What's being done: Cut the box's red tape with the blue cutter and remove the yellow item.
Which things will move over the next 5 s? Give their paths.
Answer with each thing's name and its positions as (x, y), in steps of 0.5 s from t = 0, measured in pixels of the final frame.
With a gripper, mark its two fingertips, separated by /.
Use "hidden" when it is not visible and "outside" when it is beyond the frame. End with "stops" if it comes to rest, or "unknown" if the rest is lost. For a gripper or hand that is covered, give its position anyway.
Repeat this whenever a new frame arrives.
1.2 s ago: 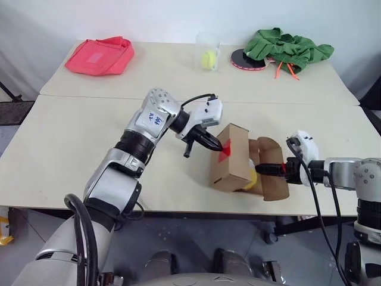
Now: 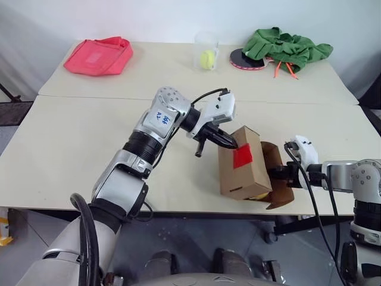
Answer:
brown cardboard box with red tape: (251, 168) (248, 166) (244, 163) (239, 160) (235, 145) (231, 150) (228, 153) (225, 155) (221, 157) stops
yellow plush toy: (256, 186) hidden hidden (233, 175) (223, 161) (203, 172) (203, 170) (203, 168) (201, 167) (190, 171) (191, 171)
left gripper: (237, 147)/(238, 145) (233, 148)/(234, 146) (224, 156)/(225, 154) (215, 164)/(217, 161) (198, 155)/(199, 153) (184, 169)/(185, 167) (182, 167)/(183, 165) (180, 164)/(182, 162) (173, 157)/(174, 154) (160, 133)/(161, 130) (183, 129)/(185, 126)
right gripper: (266, 173)/(266, 171) (262, 169)/(263, 166) (257, 163)/(258, 161) (253, 157)/(254, 155) (252, 139)/(253, 138) (250, 141)/(251, 139) (244, 145)/(245, 143) (237, 147)/(238, 145) (230, 148)/(230, 147) (238, 128)/(260, 120) (258, 135)/(277, 119)

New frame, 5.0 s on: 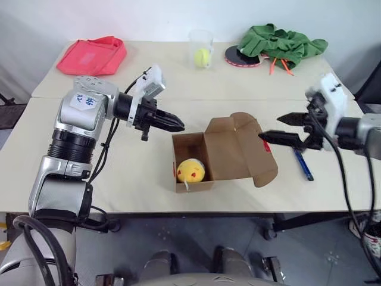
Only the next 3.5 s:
yellow plush toy: (191, 171) (193, 171) (194, 170) (196, 169) (200, 157) (191, 120) (129, 133) (120, 135)
left gripper: (183, 129)/(185, 126) (188, 153)/(193, 141) (193, 177)/(201, 157) (194, 178)/(201, 161) (199, 156)/(202, 152) (191, 120)/(193, 115) (129, 134)/(131, 131) (124, 138)/(126, 134)
right gripper: (258, 135)/(277, 119) (253, 156)/(268, 133) (248, 177)/(260, 147) (247, 174)/(261, 144) (248, 175)/(260, 144) (246, 161)/(257, 129) (239, 151)/(244, 120) (238, 151)/(240, 120)

